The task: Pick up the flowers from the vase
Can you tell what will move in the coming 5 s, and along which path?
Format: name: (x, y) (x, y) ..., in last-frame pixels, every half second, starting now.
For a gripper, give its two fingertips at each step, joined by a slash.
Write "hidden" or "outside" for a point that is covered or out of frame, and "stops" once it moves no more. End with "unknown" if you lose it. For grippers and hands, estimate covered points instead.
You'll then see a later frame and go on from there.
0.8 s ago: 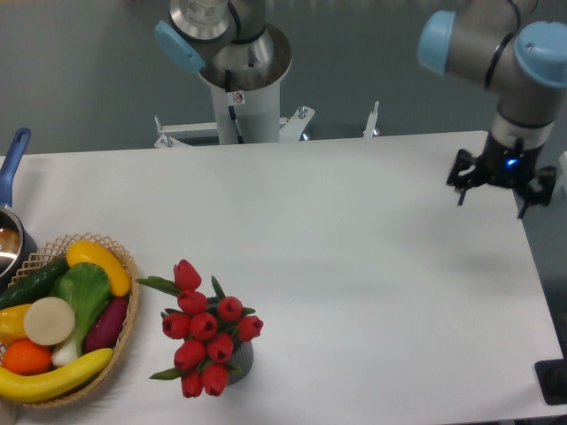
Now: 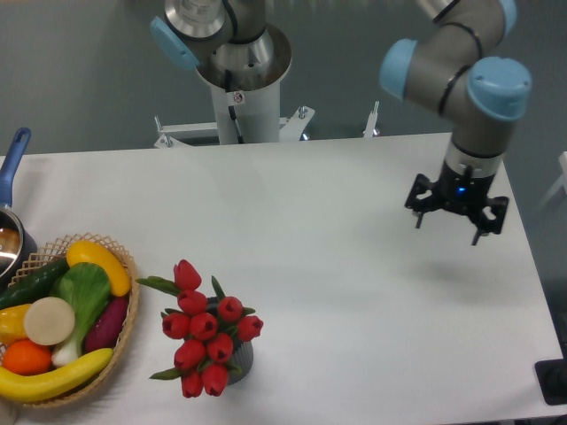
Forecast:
gripper: (476, 235)/(425, 220) (411, 258)/(358, 242) (366, 276)/(313, 252) (336, 283)/(285, 252) (326, 283)/(275, 250) (296, 287)/(248, 251) (294, 285)/(246, 249) (294, 285)/(246, 249) (294, 284)/(246, 249) (293, 283)/(244, 248) (270, 307)/(225, 265)

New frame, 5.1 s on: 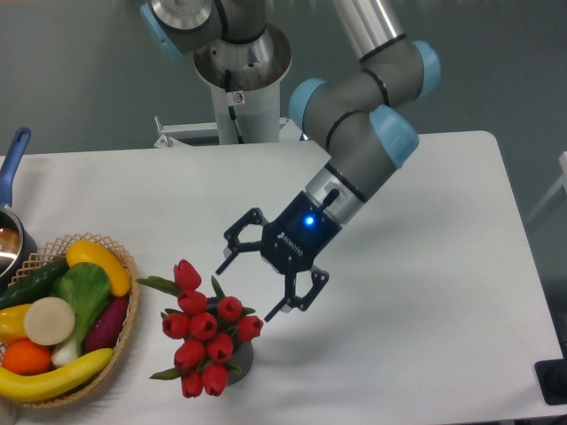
red tulip bouquet: (205, 330) (205, 330) (192, 332) (193, 319) (197, 304) (214, 281) (234, 269) (290, 261) (346, 253) (410, 264) (451, 283)
gripper: (268, 316)/(224, 273) (249, 340)/(208, 296) (214, 332)/(201, 317) (218, 319)/(218, 319) (216, 306)/(216, 306) (232, 284)/(232, 284) (248, 275)/(248, 275) (255, 270)/(255, 270) (293, 265)/(293, 265) (419, 255)/(419, 255) (458, 263)/(458, 263)

